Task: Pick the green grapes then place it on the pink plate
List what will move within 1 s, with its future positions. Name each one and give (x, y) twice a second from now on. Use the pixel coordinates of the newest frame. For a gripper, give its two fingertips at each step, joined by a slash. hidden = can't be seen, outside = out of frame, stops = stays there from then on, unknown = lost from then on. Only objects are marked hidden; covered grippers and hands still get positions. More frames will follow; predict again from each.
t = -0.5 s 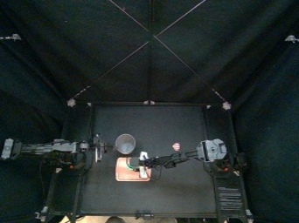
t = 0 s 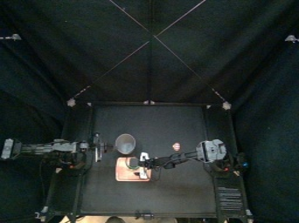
right gripper: (133, 174)/(134, 160) (131, 171)/(134, 157) (147, 166)/(149, 151)

